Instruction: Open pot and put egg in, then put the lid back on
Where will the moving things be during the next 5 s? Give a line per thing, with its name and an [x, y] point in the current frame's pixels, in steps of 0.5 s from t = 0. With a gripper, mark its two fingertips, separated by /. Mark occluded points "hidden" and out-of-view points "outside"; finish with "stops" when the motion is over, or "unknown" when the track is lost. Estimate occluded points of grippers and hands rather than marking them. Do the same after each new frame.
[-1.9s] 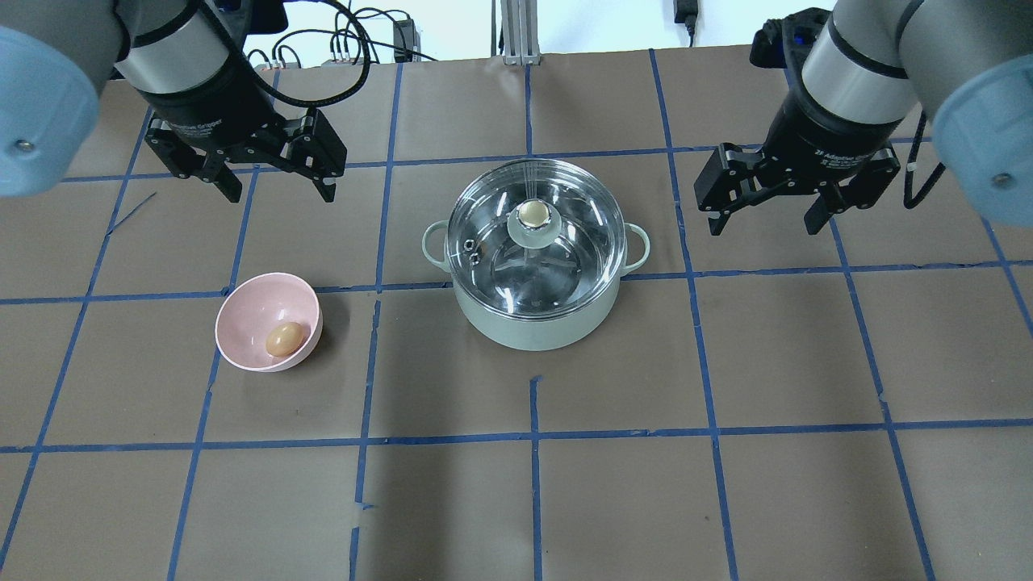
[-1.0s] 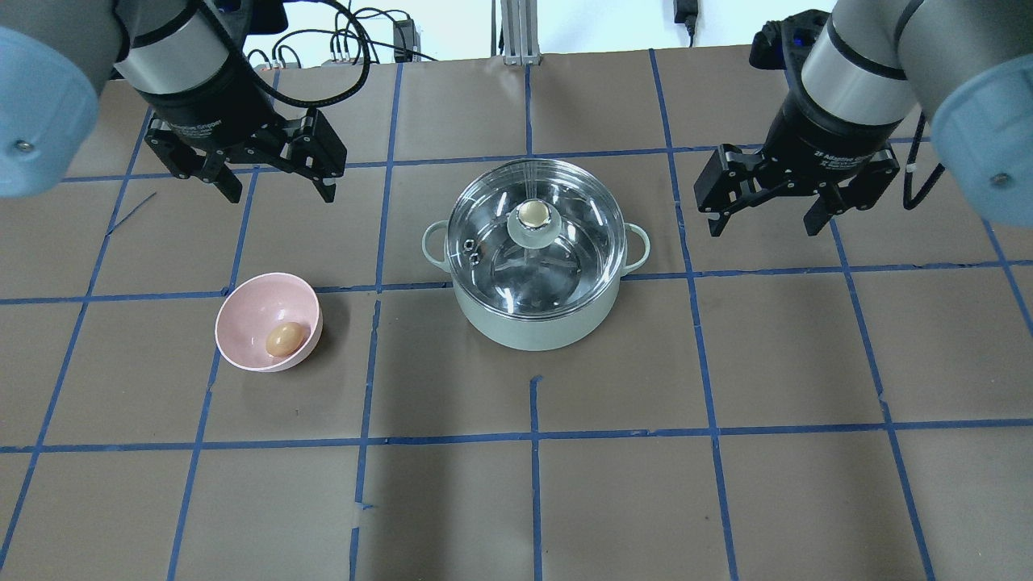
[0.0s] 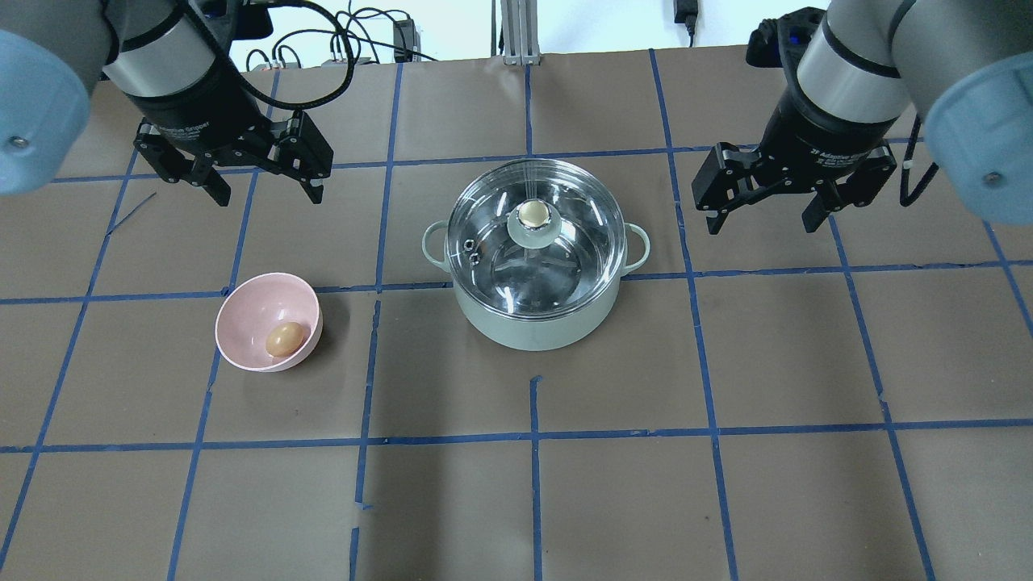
glass pot lid with knob: [536, 237] [536, 237] [536, 237] [536, 237] [536, 237] [536, 237] [536, 237] [533, 236] [547, 223] [642, 200] [754, 203]
robot's right gripper: [714, 225]/[802, 224] [682, 188]/[765, 186] [597, 160]/[674, 158] [527, 173]/[596, 176] [507, 183]/[574, 189] [503, 203]/[566, 210] [506, 209]/[559, 216] [515, 212]/[550, 216] [533, 187]/[571, 192] [645, 164]/[689, 167] [729, 175]/[778, 171]

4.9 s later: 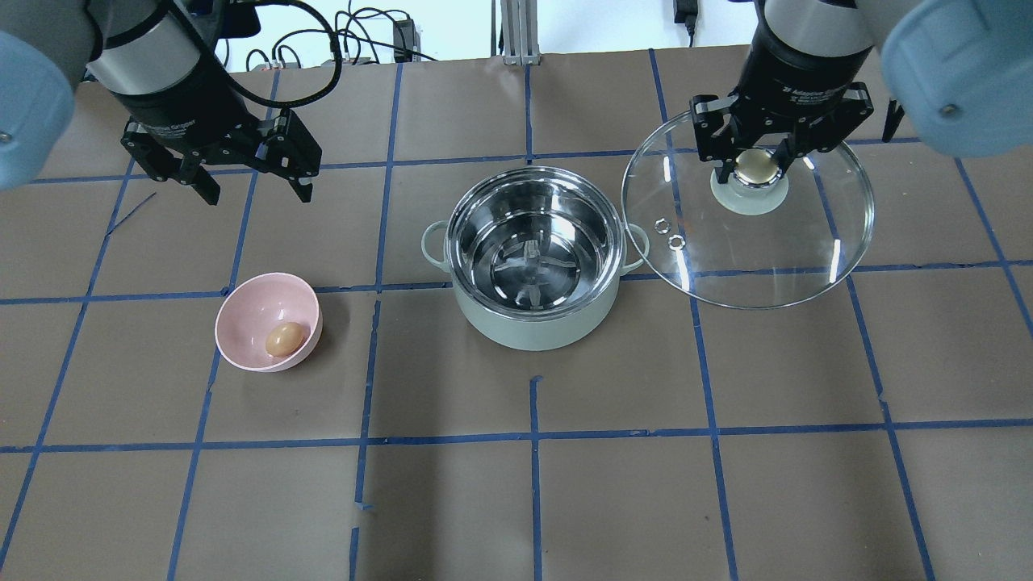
glass pot lid with knob: [747, 203] [802, 203] [834, 202] [822, 217] [811, 228] stops
robot's left gripper: [221, 198]/[306, 195] [221, 198]/[306, 194] [223, 201]/[306, 200] [225, 216]/[303, 217] [222, 276]/[285, 283] [227, 318]/[284, 326] [230, 329]/[284, 339] [237, 325]/[288, 334] [244, 332]/[294, 341] stops
robot's right gripper: [723, 175]/[771, 172] [778, 177]/[827, 171] [819, 173]/[868, 165] [803, 188]/[852, 182] [792, 199]/[839, 193] stops

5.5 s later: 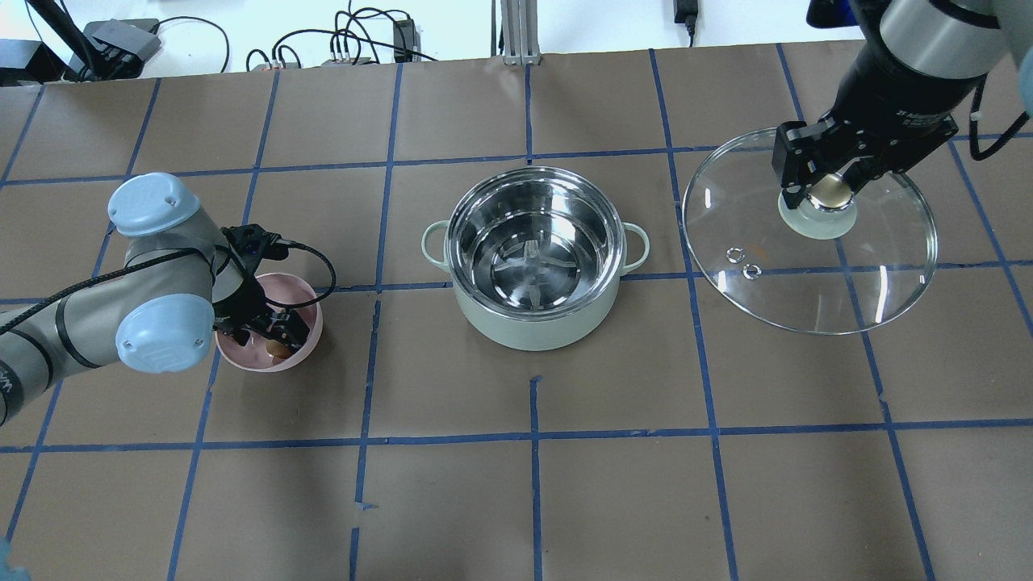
brown egg: [282, 342] [280, 342] [279, 342] [280, 342] [281, 342] [283, 341] [282, 340] [278, 338] [276, 337] [274, 336] [282, 320]
robot's left gripper: [249, 342]/[298, 350] [256, 345]/[295, 352] [258, 345]/[293, 351] [257, 347]/[293, 354] [252, 350]/[291, 356] [249, 346]/[286, 352] [254, 337]/[291, 342] [255, 333]/[298, 339] [264, 337]/[294, 341] [265, 337]/[292, 340] [260, 327]/[287, 331]

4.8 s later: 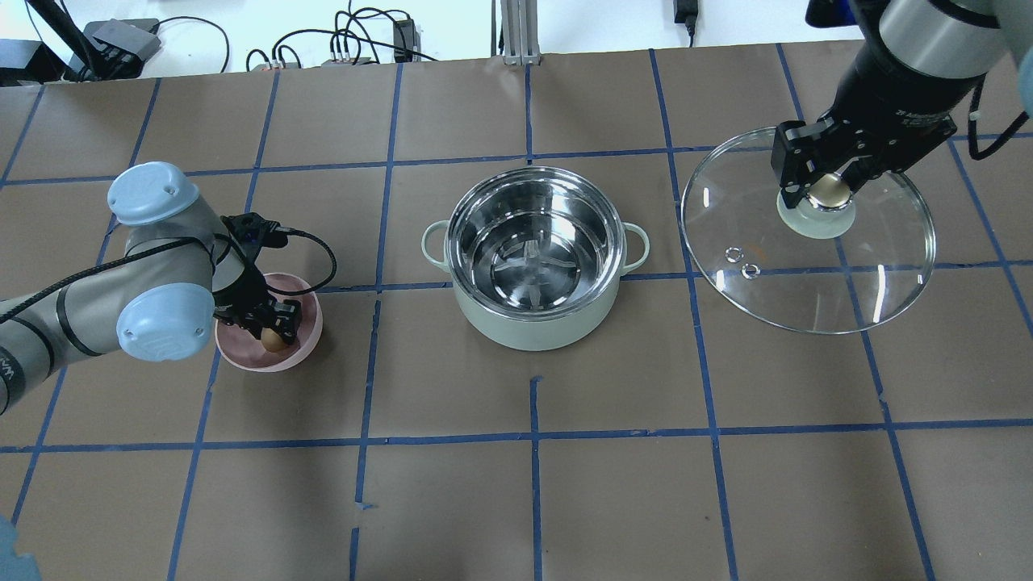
glass pot lid with knob: [809, 229] [809, 229] [809, 229] [823, 225] [855, 222] [876, 224] [806, 217] [704, 220] [598, 227] [540, 240] [538, 240]
brown egg: [273, 336] [295, 296] [327, 257] [462, 233] [533, 234] [539, 244] [546, 245] hidden hidden [567, 228] [567, 226]
robot's left gripper: [264, 334]/[290, 338] [250, 309]/[278, 313] [315, 256]/[347, 258] [465, 228]/[498, 229] [518, 226]/[549, 228] [466, 205]/[533, 207] [339, 212]/[420, 212] [272, 202]/[356, 198] [262, 197]/[347, 192] stops
robot's right gripper: [790, 199]/[837, 194] [790, 199]/[837, 193] [791, 199]/[838, 193] [798, 195]/[845, 190] [842, 190]/[890, 188] [864, 193]/[911, 192] [808, 186]/[854, 188] [634, 181]/[677, 185] [532, 202]/[570, 206] [525, 214]/[562, 217] [520, 212]/[556, 216]

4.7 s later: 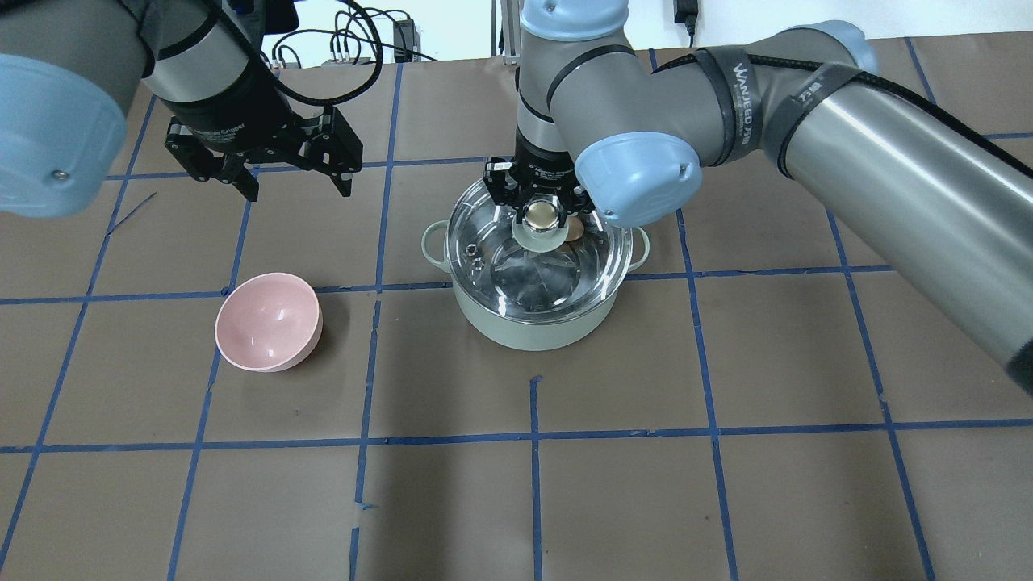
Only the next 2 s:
robot's right gripper: [524, 215]/[560, 219] [520, 211]/[555, 215] [519, 212]/[556, 216] [508, 202]/[575, 208] [583, 157]/[659, 162]

